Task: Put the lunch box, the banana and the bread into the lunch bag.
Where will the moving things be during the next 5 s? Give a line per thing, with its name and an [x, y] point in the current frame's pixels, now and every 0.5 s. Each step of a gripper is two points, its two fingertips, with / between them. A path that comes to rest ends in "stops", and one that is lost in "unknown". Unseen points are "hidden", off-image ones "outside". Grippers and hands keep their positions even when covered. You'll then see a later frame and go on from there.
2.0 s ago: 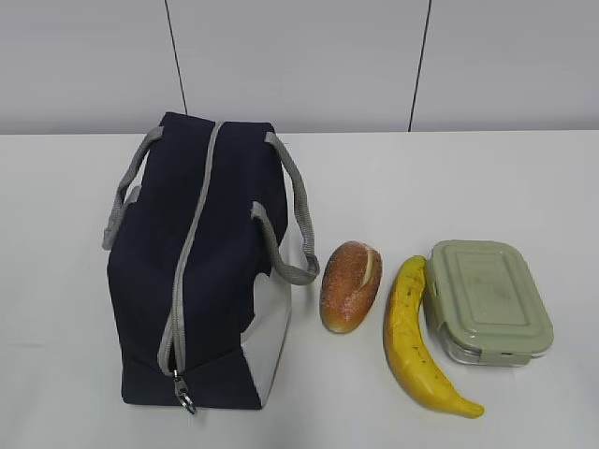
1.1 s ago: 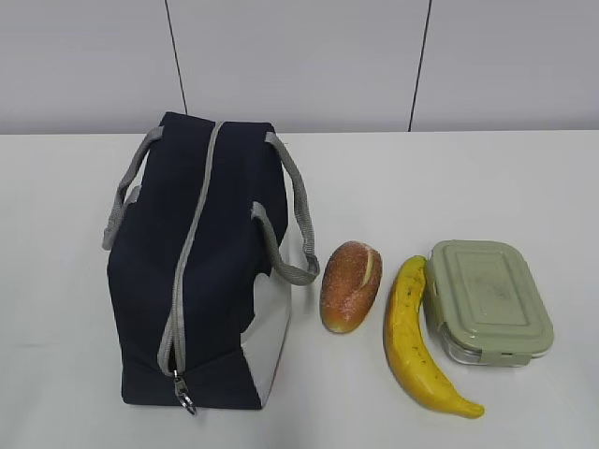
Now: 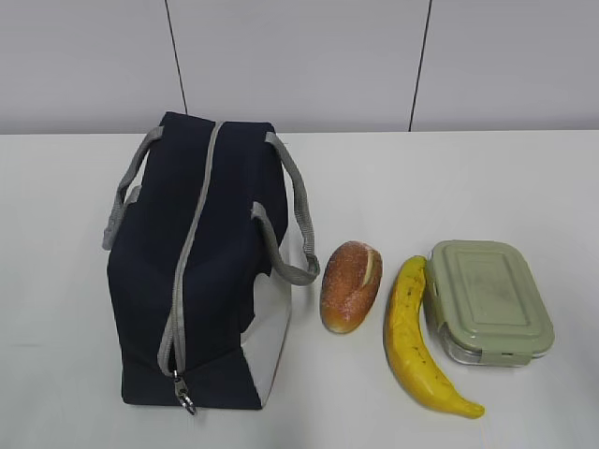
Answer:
robot's right gripper: outside outside [569, 309]/outside [559, 267]/outside [592, 261]/outside [563, 279]/[588, 303] [560, 278]/[588, 306] [550, 277]/[579, 307] [541, 274]/[568, 303] [508, 292]/[531, 320] [489, 289]/[513, 314]

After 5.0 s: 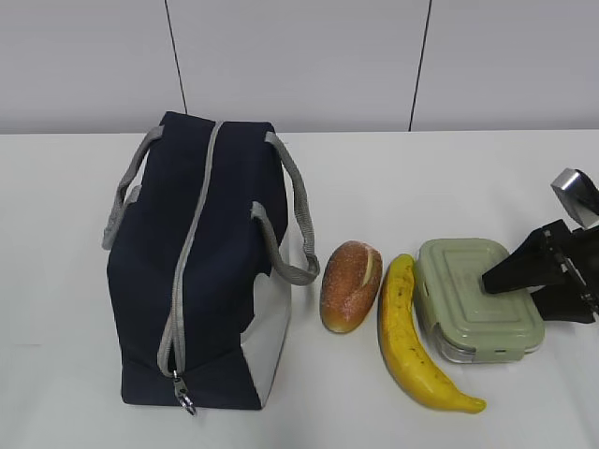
green-lidded lunch box: [478, 299] [472, 299] [470, 288] [481, 262] [450, 226] [404, 186] [379, 137] [335, 131] [272, 163] [267, 124] [267, 81]
robot's left gripper: outside outside outside outside outside outside [63, 214]/[101, 215] [129, 215]/[158, 214] [143, 226]/[145, 226] [148, 225]/[151, 225] [153, 225]/[156, 224]
robot's right gripper: [489, 289]/[513, 314] [494, 295]/[510, 312] [492, 286]/[507, 302] [502, 266]/[520, 285] [490, 217]/[509, 239] [422, 181]/[440, 207] [393, 129]/[410, 156] [374, 102]/[393, 129] [302, 144]/[326, 168] [295, 103]/[321, 127] [296, 69]/[321, 95]

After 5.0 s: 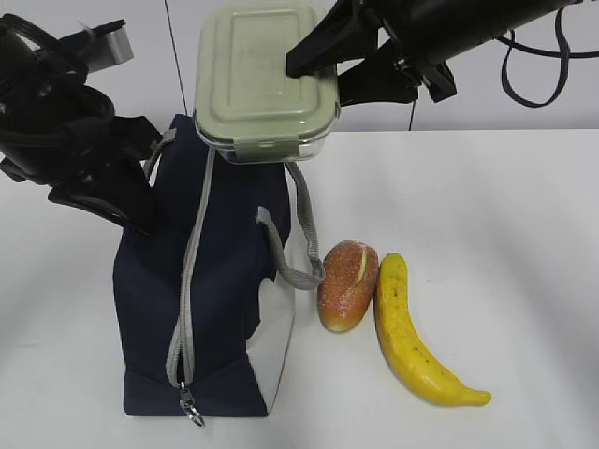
navy lunch bag: [205, 271] [211, 273] [217, 270] [216, 270] [212, 271] [212, 271] [208, 271] [206, 271] stops
green-lidded lunch box: [267, 81] [235, 133] [241, 189] [230, 238] [218, 265] [216, 274] [213, 281] [211, 283] stops
robot's left gripper: [153, 225]/[156, 224] [158, 223]/[160, 223] [157, 217]/[160, 216] [156, 214]/[158, 213] [149, 217]/[151, 217] [148, 219]/[150, 219] [140, 222]/[142, 222] [136, 226]/[138, 226] [135, 228]/[137, 228] [132, 231]/[135, 231] [131, 233]/[134, 233]
robot's right gripper: [296, 69]/[321, 95] [267, 118]/[294, 139] [297, 169]/[328, 177] [223, 225]/[254, 234] [212, 249]/[240, 258] [201, 249]/[249, 264] [243, 194]/[293, 195] [295, 175]/[345, 168] [369, 276]/[424, 262] [375, 326]/[430, 316] [376, 334]/[430, 326]

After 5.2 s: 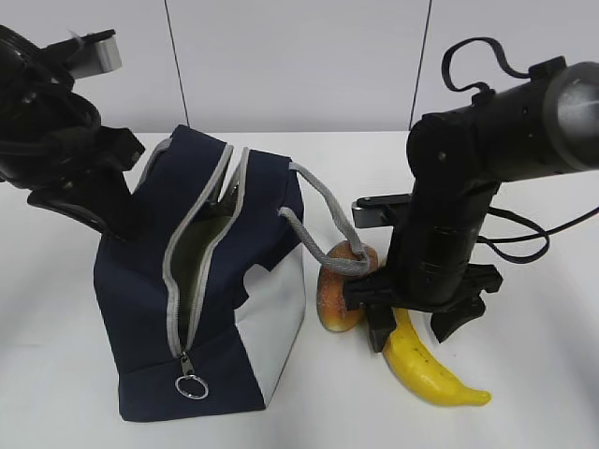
yellow banana: [410, 340] [414, 339] [459, 340] [431, 233] [274, 143] [193, 133] [206, 221] [206, 261] [196, 253] [194, 247] [185, 246]
robot's left gripper: [131, 233]/[134, 233] [131, 233]/[133, 233] [131, 233]/[133, 233] [131, 233]/[133, 233] [131, 233]/[133, 233] [132, 232]/[134, 232] [129, 232]/[132, 232] [130, 229]/[133, 229] [130, 229]/[133, 229] [128, 230]/[131, 230] [89, 218]/[92, 217]
robot's right gripper: [377, 343]/[431, 335] [384, 355]/[431, 346] [432, 362]/[458, 353] [397, 237]/[427, 235] [249, 112]/[276, 129] [180, 90]/[199, 116] [182, 222]/[202, 237] [191, 247]/[230, 267] [207, 233]/[262, 246] [270, 219]/[319, 219] [348, 239]/[400, 229]

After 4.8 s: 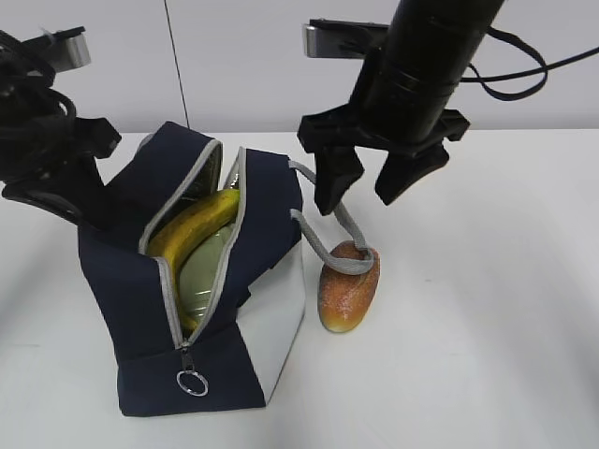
navy lunch bag: [197, 269] [189, 268] [183, 267] [183, 267] [182, 267] [182, 267] [182, 267] [181, 267] [180, 267] [180, 267] [184, 265]
yellow banana: [187, 245] [180, 247] [175, 248] stops
brown bread roll: [349, 286] [349, 286] [349, 286] [348, 286] [352, 287] [352, 286] [343, 285] [338, 283] [336, 283] [383, 291] [331, 261]
robot's left gripper: [104, 222]/[107, 222] [75, 219]/[79, 218] stops
robot's right gripper: [323, 204]/[374, 196] [373, 297]/[427, 285] [338, 278]/[389, 274] [336, 254]/[387, 259] [337, 245]/[388, 254] [332, 250]/[387, 262] [324, 268]/[377, 284] [315, 269]/[365, 287] [320, 272]/[358, 286] [361, 284]/[392, 286] [367, 191]/[400, 190]

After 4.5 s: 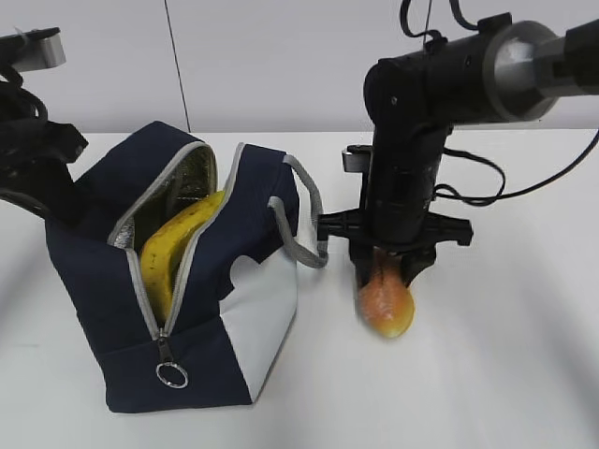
navy lunch bag: [180, 267] [185, 265] [190, 264] [194, 263] [199, 261] [200, 261] [201, 261] [201, 261] [205, 258] [229, 244] [253, 229]
green-lidded lunch box: [200, 287] [201, 288] [202, 288] [203, 289] [206, 289] [206, 289] [206, 289] [206, 289] [212, 286] [235, 275] [259, 264]
yellow banana: [173, 248] [175, 247] [177, 245] [179, 244] [188, 240] [192, 236] [193, 232] [192, 232] [195, 230] [217, 220] [238, 209]
brown bread roll: [385, 292] [328, 260] [272, 228] [216, 196] [194, 211] [216, 243] [239, 237] [242, 244] [243, 242] [259, 231] [275, 221]
robot's left gripper: [72, 216]/[75, 216] [71, 216]/[75, 216] [83, 215]/[87, 214] [103, 205]/[106, 205] [118, 196]/[121, 196] [119, 195]/[122, 195] [119, 195]/[122, 195] [119, 195]/[123, 194] [113, 199]/[117, 198] [113, 199]/[116, 198] [155, 184]/[158, 183]
robot's right gripper: [364, 283]/[395, 284] [363, 186]/[395, 185] [244, 110]/[276, 124] [206, 174]/[235, 189] [180, 186]/[219, 207] [192, 179]/[249, 200] [267, 142]/[318, 143] [262, 177]/[305, 179] [268, 166]/[307, 168] [278, 197]/[314, 199] [318, 184]/[318, 184]

